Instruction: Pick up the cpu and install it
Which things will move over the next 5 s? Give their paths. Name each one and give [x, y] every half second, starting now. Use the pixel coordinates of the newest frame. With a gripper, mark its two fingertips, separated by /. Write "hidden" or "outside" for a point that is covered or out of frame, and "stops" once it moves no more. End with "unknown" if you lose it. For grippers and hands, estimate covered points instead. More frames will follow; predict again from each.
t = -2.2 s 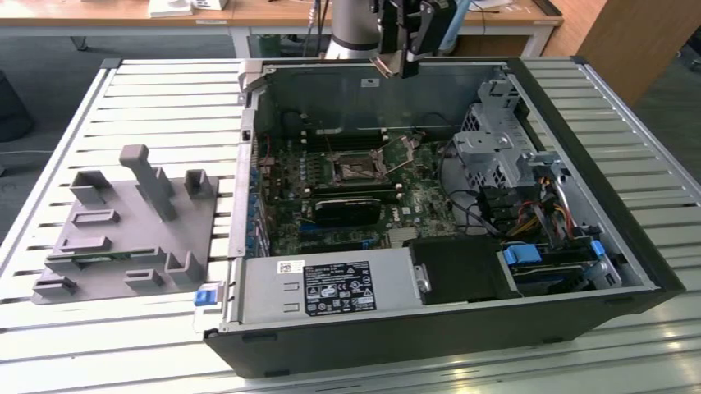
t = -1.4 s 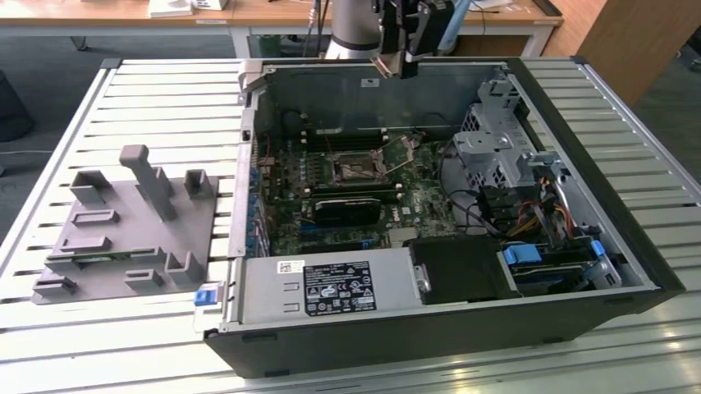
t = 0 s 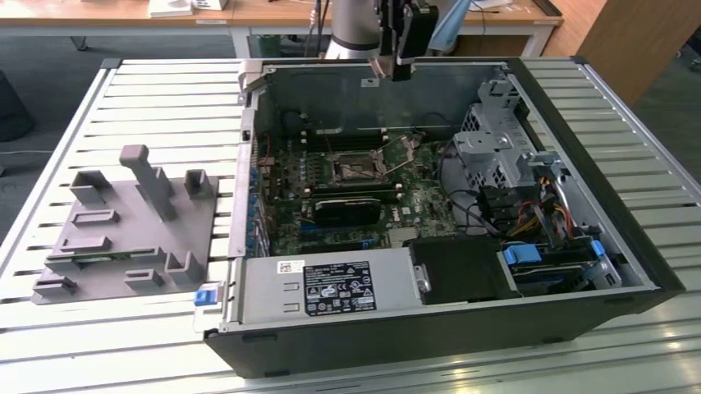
small square CPU: [378, 69] [377, 72] [377, 75] [376, 78] [375, 81] [374, 85] [374, 89] [373, 94] [372, 98] [371, 102] [371, 104]
gripper: [398, 88]/[388, 67] [396, 91]/[386, 70] [395, 93]/[386, 73] [395, 96]/[385, 76] [394, 100]/[385, 80] [393, 103]/[384, 82] [393, 107]/[384, 86] [392, 112]/[383, 91] [390, 117]/[382, 96] [388, 122]/[381, 101] [388, 124]/[381, 103]

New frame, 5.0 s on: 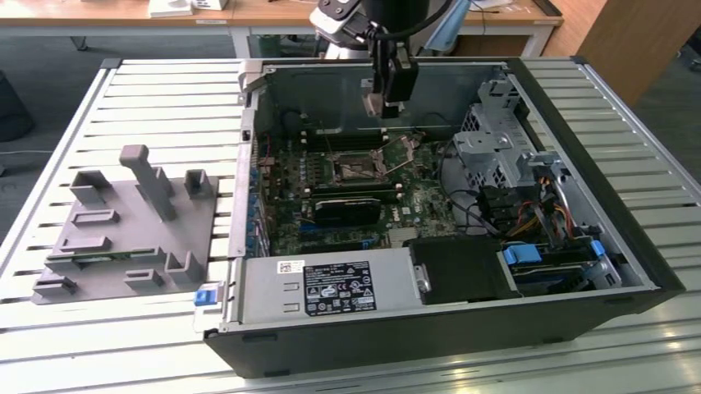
small square CPU: [371, 104] [371, 105] [370, 108] [368, 111] [366, 115] [364, 118] [362, 121] [361, 122] [360, 123] stops
gripper: [388, 124]/[381, 103] [388, 125]/[381, 104] [387, 126]/[380, 105] [384, 127]/[377, 106] [380, 131]/[373, 110] [378, 136]/[371, 116] [377, 140]/[370, 119] [375, 142]/[369, 121] stops

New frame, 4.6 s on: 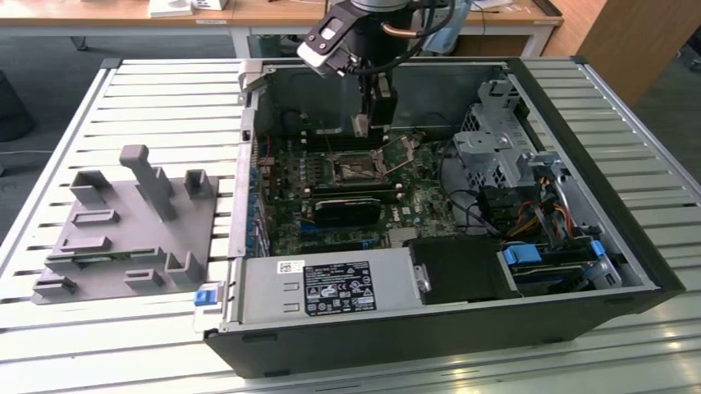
small square CPU: [359, 125] [359, 129] [359, 132] [358, 135] [358, 136] [358, 137] [358, 139] [358, 140] stops
gripper: [375, 144]/[369, 123] [374, 146]/[369, 126] [373, 150]/[368, 129] [373, 152]/[367, 132] [373, 154]/[367, 134] [372, 155]/[367, 135] [372, 156]/[367, 136] [372, 158]/[366, 138] stops

